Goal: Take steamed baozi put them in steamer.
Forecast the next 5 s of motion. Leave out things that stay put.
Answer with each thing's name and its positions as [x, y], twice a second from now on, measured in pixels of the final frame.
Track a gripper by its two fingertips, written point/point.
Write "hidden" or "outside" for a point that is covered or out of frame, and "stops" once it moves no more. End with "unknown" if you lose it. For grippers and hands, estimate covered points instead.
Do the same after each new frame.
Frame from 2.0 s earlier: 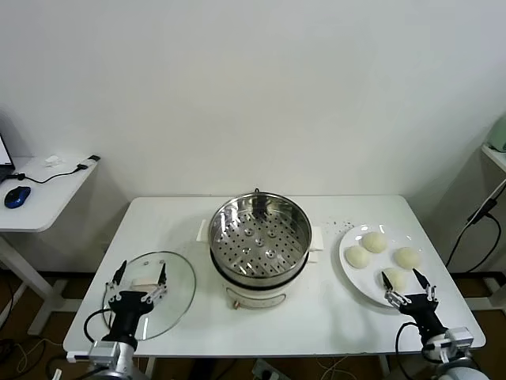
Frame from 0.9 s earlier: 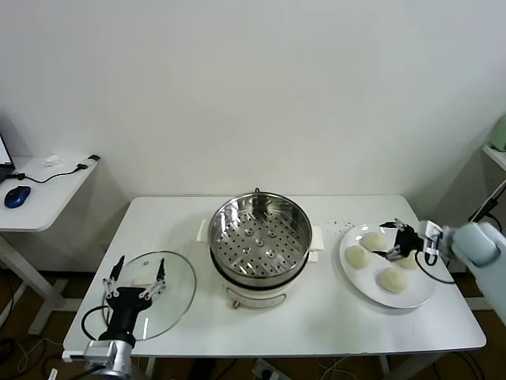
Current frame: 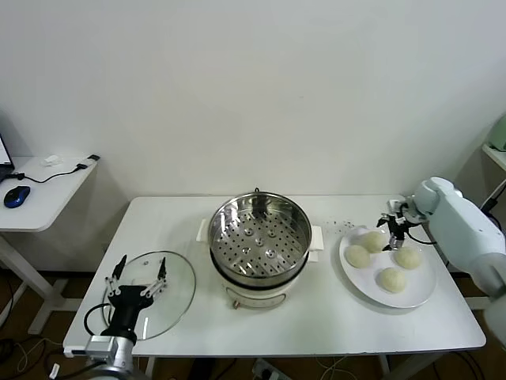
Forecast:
white baozi: [374, 241] [374, 241] [373, 241] [358, 222] [317, 182] [273, 198] [261, 217] stops
robot's left gripper: [124, 254]/[162, 256] [123, 255]/[161, 257] [122, 256]/[160, 257] [119, 258]/[158, 260] [122, 263]/[161, 265] [120, 265]/[159, 267] [119, 268]/[158, 270] [119, 269]/[158, 271] [121, 267]/[159, 269] [123, 267]/[162, 269] [122, 271]/[161, 273]
robot's right gripper: [374, 230]/[379, 253] [373, 234]/[378, 255] [373, 235]/[378, 252] [364, 202]/[373, 218] [298, 172]/[317, 183] [254, 205]/[275, 207] [251, 221]/[271, 222] [247, 217]/[275, 219] [276, 188]/[302, 204] [350, 203]/[359, 230] [368, 235]/[375, 260]

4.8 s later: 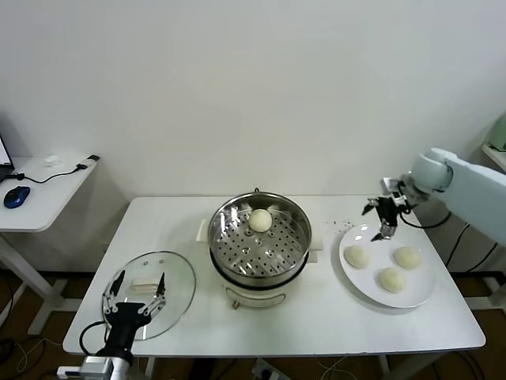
white baozi: [357, 256] [357, 256] [357, 256] [356, 255] [345, 226] [319, 190] [267, 197] [243, 227] [234, 240] stops
robot's left gripper: [123, 269]/[161, 271] [121, 274]/[160, 276] [121, 276]/[159, 278] [122, 276]/[160, 278] [124, 277]/[162, 279] [133, 278]/[171, 282] [135, 279]/[173, 283] [132, 282]/[170, 285] stops
robot's right gripper: [368, 224]/[375, 250] [361, 244]/[369, 268] [357, 250]/[363, 271] [357, 251]/[362, 267] [354, 219]/[358, 236] [308, 181]/[311, 199] [259, 199]/[262, 217] [239, 229]/[243, 247] [235, 230]/[240, 255] [259, 208]/[265, 234] [338, 212]/[348, 240]

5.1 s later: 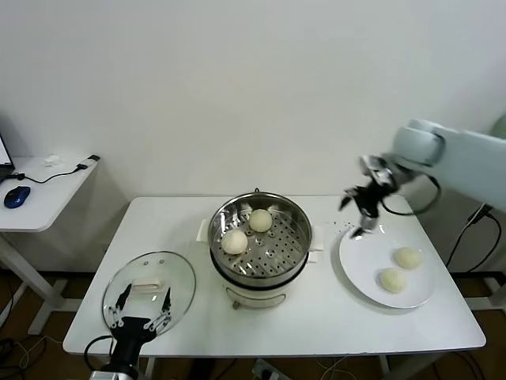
white baozi: [392, 279] [392, 279] [392, 279] [392, 279] [392, 277] [379, 259] [327, 227] [277, 226] [264, 255] [258, 265] [256, 265]
robot's left gripper: [130, 282]/[168, 286] [128, 286]/[167, 289] [127, 288]/[165, 291] [127, 290]/[165, 293] [128, 291]/[166, 294] [126, 293]/[164, 297] [125, 295]/[164, 298] [123, 298]/[161, 301] stops
robot's right gripper: [351, 221]/[361, 249] [382, 253]/[391, 281] [389, 265]/[399, 292] [390, 269]/[399, 292] [392, 273]/[398, 290] [378, 242]/[388, 259] [318, 196]/[337, 205] [261, 231]/[282, 230] [251, 264]/[271, 261] [243, 266]/[274, 264] [258, 229]/[289, 235]

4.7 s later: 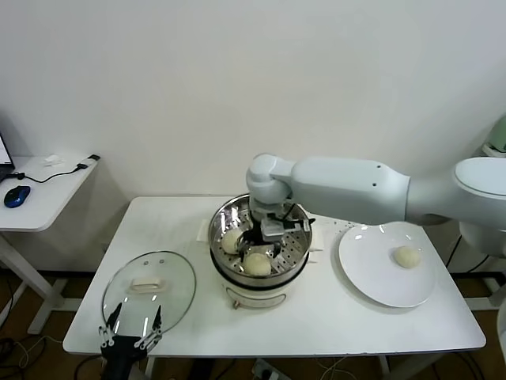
white baozi: [407, 257] [407, 257] [407, 257] [407, 257] [407, 257] [407, 256] [406, 253] [371, 222] [325, 193] [287, 213] [280, 236]
robot's left gripper: [120, 301]/[158, 303] [121, 298]/[160, 301] [123, 297]/[162, 299] [122, 298]/[160, 300] [121, 299]/[159, 300] [123, 296]/[161, 298] [122, 299]/[160, 301] [127, 298]/[165, 301] [134, 296]/[171, 300] stops
robot's right gripper: [244, 260]/[276, 258] [283, 207]/[310, 224] [369, 209]/[385, 236] [409, 235]/[422, 261] [408, 242]/[417, 268] [404, 248]/[411, 270] [405, 249]/[410, 265] [385, 219]/[388, 234] [316, 185]/[319, 202] [287, 214]/[290, 231] [281, 233]/[285, 250]

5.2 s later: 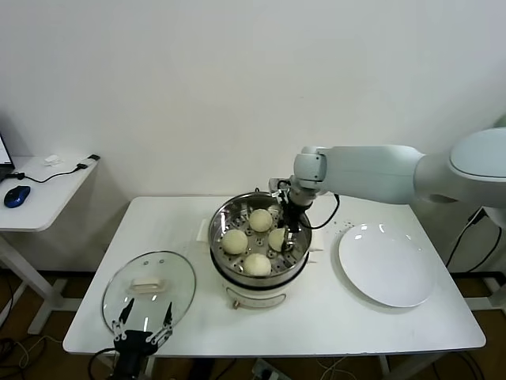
glass lid with white handle: [149, 295] [149, 295] [149, 295] [149, 295] [149, 295] [149, 295] [149, 295] [146, 293] [139, 288] [132, 283] [140, 271]
robot's left gripper: [132, 297]/[169, 300] [132, 294]/[169, 298] [130, 293]/[167, 297] [130, 285]/[168, 289] [123, 276]/[161, 283] [129, 270]/[152, 289] [140, 271]/[148, 291] [141, 261]/[147, 279] [142, 257]/[147, 269] [139, 257]/[140, 259] [113, 243]/[115, 245]
robot's right gripper: [280, 232]/[284, 252] [281, 222]/[286, 248] [297, 203]/[298, 231] [307, 189]/[294, 215] [340, 187]/[317, 204] [383, 210]/[356, 218] [404, 225]/[375, 230] [414, 233]/[384, 237] [415, 238]/[385, 242] [419, 237]/[389, 240] [419, 234]/[389, 237]

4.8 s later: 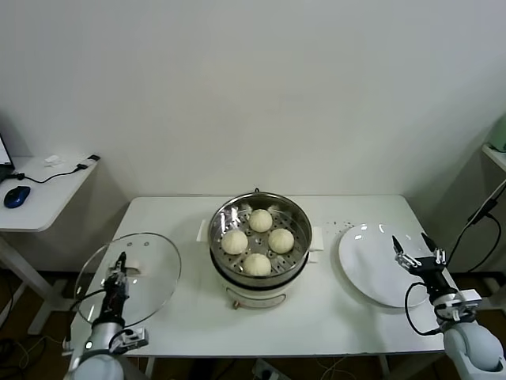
glass lid with white handle: [128, 280] [157, 257] [186, 235] [222, 221] [251, 225] [258, 233] stops
robot's left gripper: [126, 252]/[127, 254] [107, 224]/[108, 226] [153, 192]/[154, 195] [218, 187]/[219, 189] [247, 194]/[247, 196] [255, 200]/[255, 202] [256, 203]/[256, 205] [258, 204]/[259, 206] [257, 206]/[257, 208] [252, 202]/[254, 219] [222, 202]/[232, 226]

